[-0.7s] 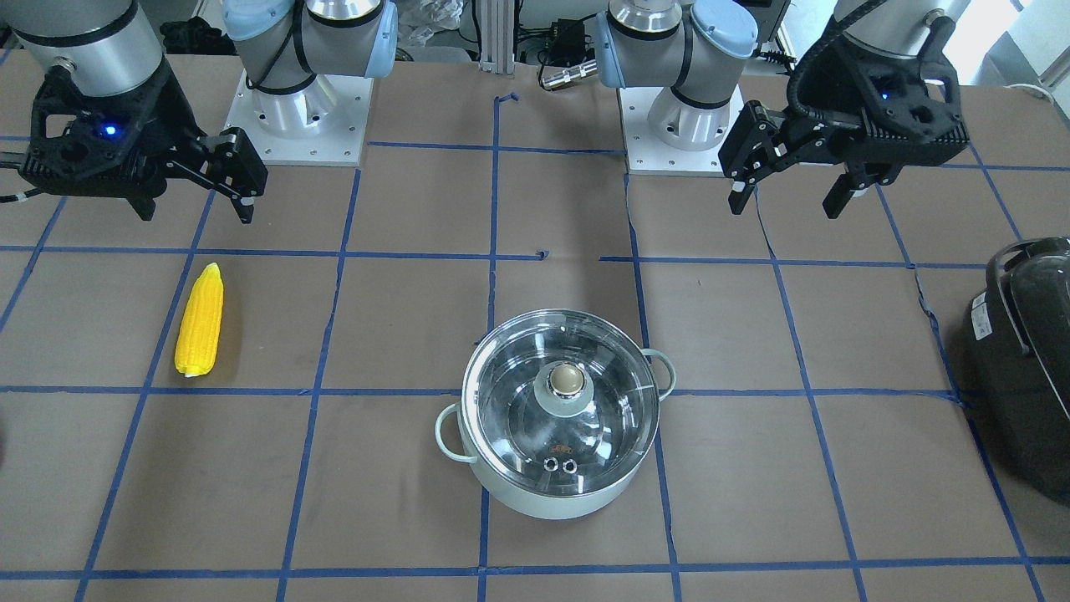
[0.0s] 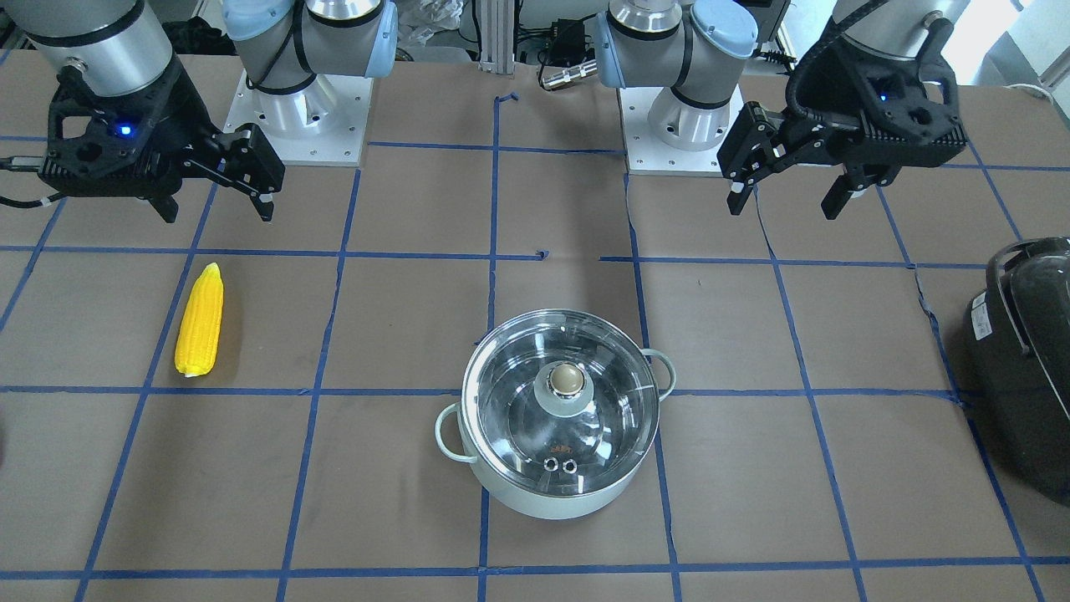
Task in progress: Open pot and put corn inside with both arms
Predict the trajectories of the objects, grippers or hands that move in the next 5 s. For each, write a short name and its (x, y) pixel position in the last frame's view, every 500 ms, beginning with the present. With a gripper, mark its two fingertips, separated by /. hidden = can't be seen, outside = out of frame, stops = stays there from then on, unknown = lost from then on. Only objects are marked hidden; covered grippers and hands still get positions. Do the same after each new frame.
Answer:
robot's left gripper: (821, 215)/(735, 212) (820, 214)/(734, 211) (813, 219)/(729, 215) (808, 228)/(724, 226) (812, 230)/(728, 231) (805, 228)/(721, 230) (781, 268)/(697, 270) (679, 375)/(596, 372) (627, 390)/(548, 385) (611, 396)/(537, 394) (598, 394)/(531, 391)
robot's right gripper: (266, 215)/(178, 215) (260, 216)/(170, 215) (259, 212)/(169, 212) (260, 214)/(170, 213) (259, 215)/(169, 214) (256, 216)/(166, 213) (259, 216)/(172, 214) (234, 238)/(150, 234) (200, 295)/(127, 298) (215, 320)/(150, 324) (228, 320)/(168, 328)

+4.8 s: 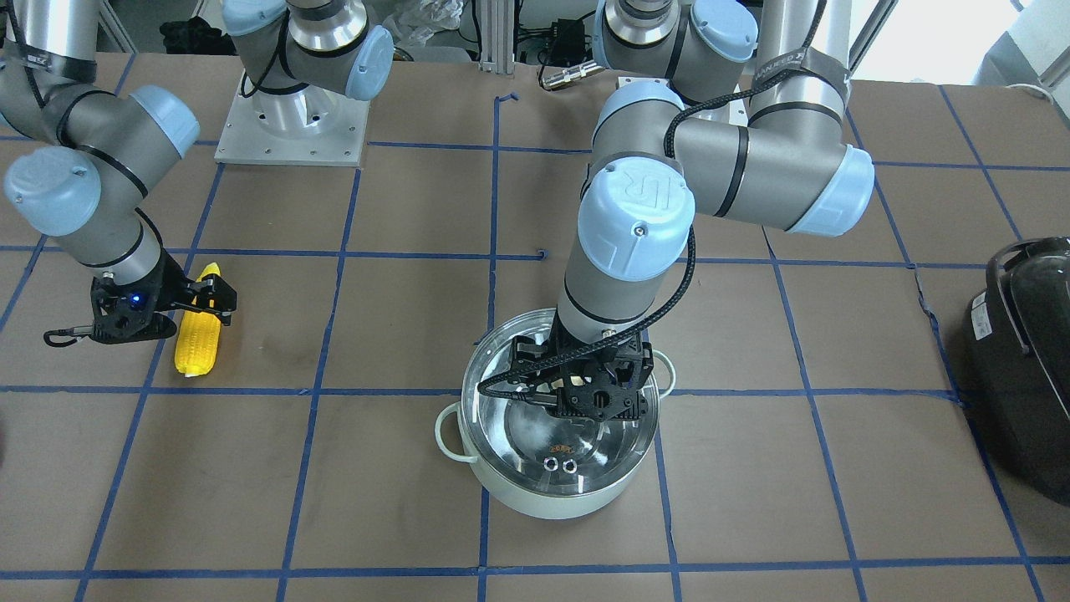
yellow corn cob: (199, 321) (198, 323) (197, 324) (282, 342) (387, 363) (470, 383) (506, 398) (543, 412) (549, 416) stops
glass pot lid: (560, 400) (560, 398) (560, 397) (654, 405) (772, 417) (847, 423) (834, 419) (821, 415) stops
robot's left gripper: (601, 395)/(532, 392) (586, 394)/(539, 392) (583, 388)/(544, 386) (679, 382)/(637, 382) (847, 405)/(809, 409) (878, 418)/(844, 419) (853, 411)/(822, 412) (844, 410)/(815, 411) (847, 408)/(817, 409) (844, 404)/(815, 406) (881, 395)/(821, 399)
robot's right gripper: (225, 319)/(163, 326) (230, 323)/(173, 331) (210, 335)/(180, 338) (229, 360)/(195, 361) (364, 365)/(335, 364) (512, 387)/(484, 383) (565, 399)/(539, 397) (566, 401)/(532, 398) (582, 398)/(510, 394) (461, 367)/(377, 363) (296, 297)/(208, 290)

